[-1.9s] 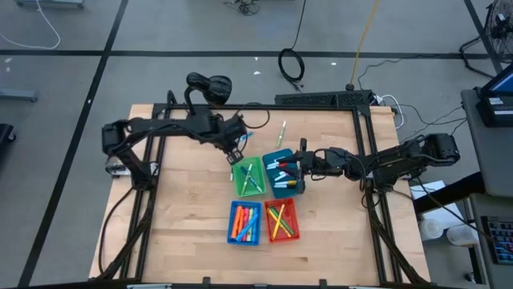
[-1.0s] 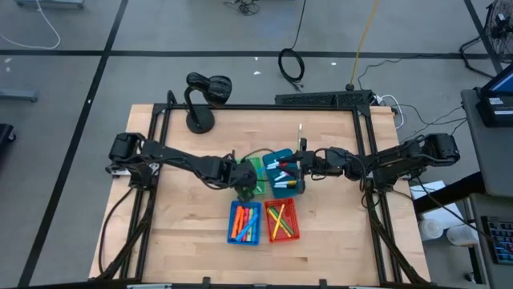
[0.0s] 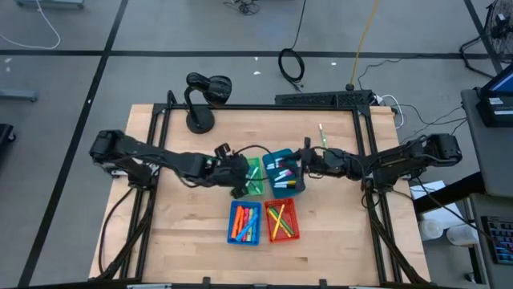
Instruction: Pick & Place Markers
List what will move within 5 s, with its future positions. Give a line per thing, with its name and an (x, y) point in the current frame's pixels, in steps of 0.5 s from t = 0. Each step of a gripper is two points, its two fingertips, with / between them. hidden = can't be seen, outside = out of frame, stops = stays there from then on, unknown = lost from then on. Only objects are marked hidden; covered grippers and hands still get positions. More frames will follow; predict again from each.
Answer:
light green pen: (323, 137) (335, 136) (344, 135) (346, 134) (348, 134) (350, 133) (350, 133) (350, 133) (347, 133) (338, 134) (329, 136)
robot's left gripper: (244, 163)/(247, 172) (242, 165)/(242, 176) (233, 160)/(233, 170) stops
robot's right gripper: (277, 163)/(278, 158) (311, 132)/(319, 127) (332, 132)/(340, 129) (333, 123)/(342, 120) (339, 123)/(347, 120) (341, 130)/(349, 127) (336, 135)/(344, 133) (345, 119)/(346, 119) (353, 127)/(353, 127) (347, 130)/(347, 130) (325, 119)/(329, 117)

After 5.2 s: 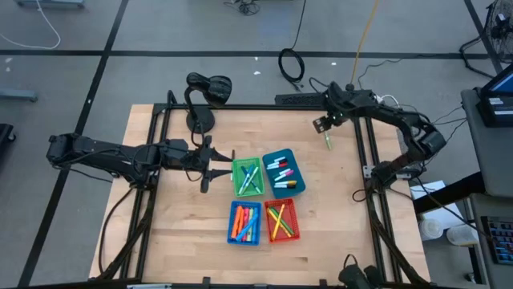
light green pen: (325, 136) (321, 136) (315, 137) (292, 140) (273, 143) (265, 154) (261, 162) (258, 165) (255, 167) (244, 177) (244, 177)
robot's left gripper: (233, 161)/(233, 171) (233, 161)/(233, 171) (233, 161)/(233, 171) (232, 154)/(233, 164) (247, 154)/(248, 165) (258, 157)/(258, 167) (258, 157)/(258, 168) (263, 157)/(263, 168) (269, 166)/(269, 168) (253, 181)/(253, 183) (256, 178)/(256, 180)
robot's right gripper: (322, 124)/(330, 121) (317, 141)/(326, 137) (321, 147)/(321, 147) (296, 129)/(297, 129) (268, 146)/(268, 145) (260, 157)/(260, 157) (257, 159)/(257, 158) (255, 161)/(255, 161) (255, 164)/(255, 163) (262, 160)/(263, 153) (264, 160)/(265, 154)

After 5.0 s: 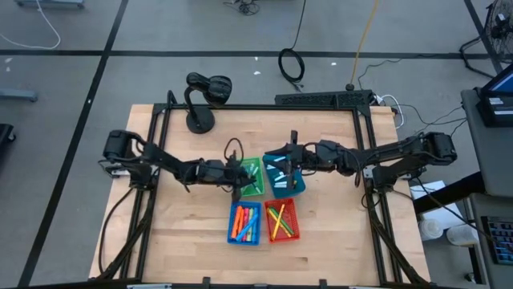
light green pen: (244, 177) (241, 177) (228, 177) (206, 181) (182, 182) (168, 178) (165, 177) (168, 176) (172, 176) (174, 175) (197, 173)
robot's left gripper: (256, 178)/(256, 180) (248, 173)/(249, 180) (238, 181)/(238, 182) (240, 181)/(240, 182) (243, 175)/(243, 175) (219, 171)/(219, 171) (176, 158)/(181, 161) (168, 166)/(179, 169) (169, 172)/(175, 174) (177, 173)/(179, 173) (194, 161)/(195, 162)

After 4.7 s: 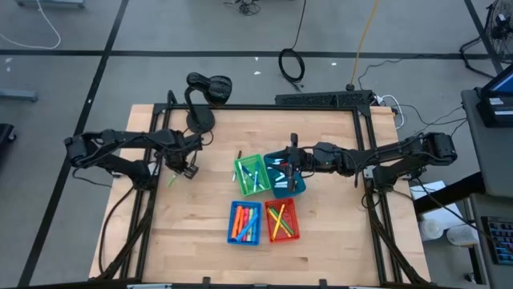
light green pen: (176, 175) (211, 171) (246, 167) (252, 171) (253, 175) stops
black-capped pen: (236, 165) (236, 165) (236, 165) hidden (236, 165) (235, 165) (235, 165) (234, 165) (227, 164) (228, 159) (235, 160)
robot's left gripper: (179, 172)/(180, 173) (213, 159)/(214, 160) (247, 166)/(247, 167) (255, 166)/(256, 168) (243, 167)/(245, 173) (224, 168)/(229, 173) (228, 170)/(233, 175) (222, 172)/(226, 177) (219, 174)/(220, 175) (210, 165)/(210, 166) (244, 172)/(244, 173)

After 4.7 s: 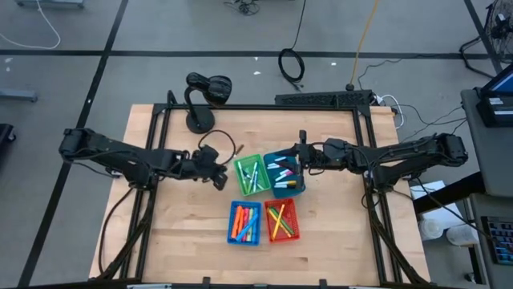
black-capped pen: (232, 157) (236, 163) (239, 169) (243, 176) (248, 177) stops
robot's left gripper: (224, 167)/(225, 168) (249, 171)/(250, 172) (249, 181)/(250, 182) (248, 184)/(250, 186) (251, 181)/(254, 188) (214, 150)/(214, 161) (192, 140)/(196, 150) (197, 149)/(200, 158) stops
robot's right gripper: (274, 161)/(274, 155) (274, 161)/(274, 155) (274, 161)/(274, 155) (274, 162)/(274, 156) (274, 162)/(274, 156) (294, 146)/(295, 139) (312, 133)/(315, 127) (326, 137)/(328, 132) (325, 148)/(326, 143) (323, 147)/(325, 143) (321, 155)/(322, 150)

